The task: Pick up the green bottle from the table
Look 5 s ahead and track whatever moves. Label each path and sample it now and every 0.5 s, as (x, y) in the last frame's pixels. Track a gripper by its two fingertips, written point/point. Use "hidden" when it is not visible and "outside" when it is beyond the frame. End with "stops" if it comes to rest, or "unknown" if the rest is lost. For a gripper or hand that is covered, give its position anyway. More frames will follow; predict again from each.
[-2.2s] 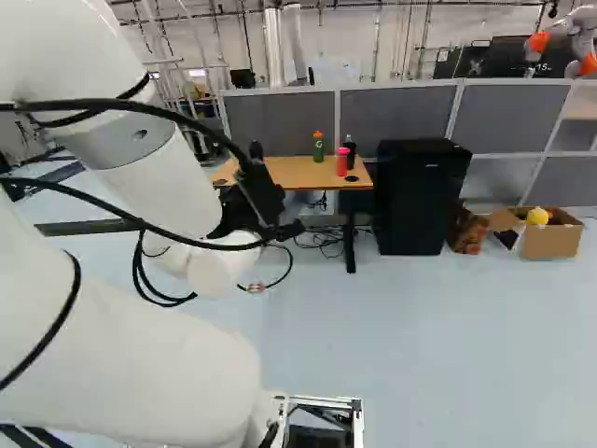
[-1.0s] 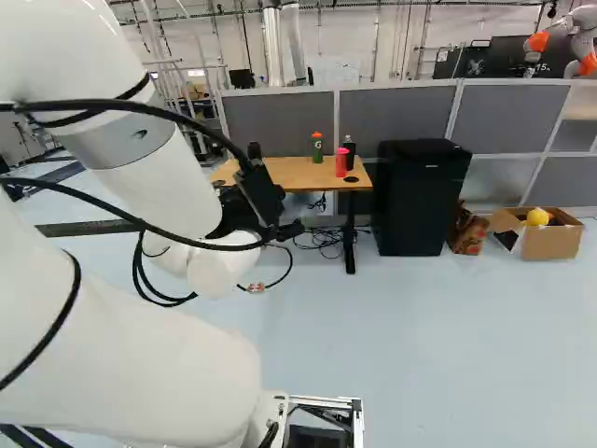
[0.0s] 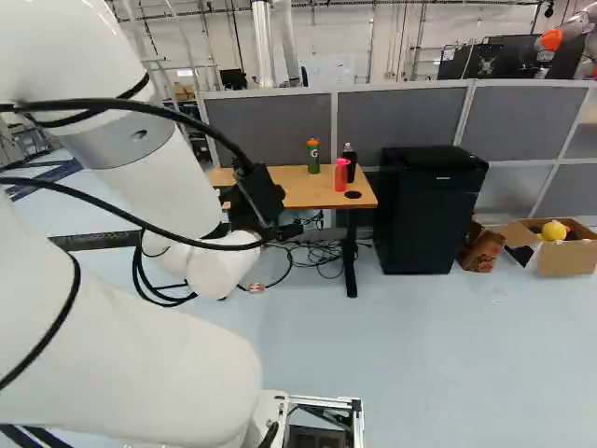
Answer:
green bottle with orange cap: (313, 156) (312, 163) (311, 172) (309, 183) (304, 194) (302, 199) stops
black robot gripper: (238, 223)/(299, 223) (238, 223)/(299, 223) (238, 223)/(299, 223) (238, 223)/(299, 223) (238, 223)/(299, 223) (239, 222)/(300, 222) (244, 216)/(302, 217) (253, 207)/(305, 209) (262, 201)/(309, 203) (270, 204)/(312, 210) (277, 202)/(317, 209)

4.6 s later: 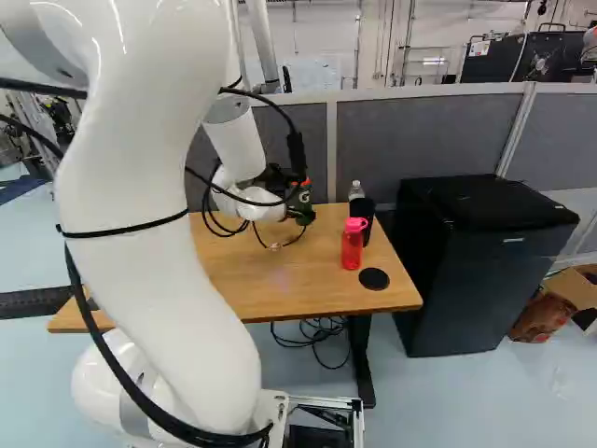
green bottle with orange cap: (302, 200) (302, 200) (302, 200) (302, 198) (301, 190) (299, 183) (295, 179) (290, 177) (285, 181) (283, 186) (281, 191)
black robot gripper: (271, 205)/(313, 213) (279, 201)/(318, 208) (287, 199)/(315, 203) (291, 196)/(312, 198) (290, 190)/(312, 193) (287, 184)/(310, 187) (283, 179)/(307, 182) (278, 179)/(303, 181) (272, 183)/(298, 186) (270, 187)/(297, 190) (267, 193)/(295, 196)

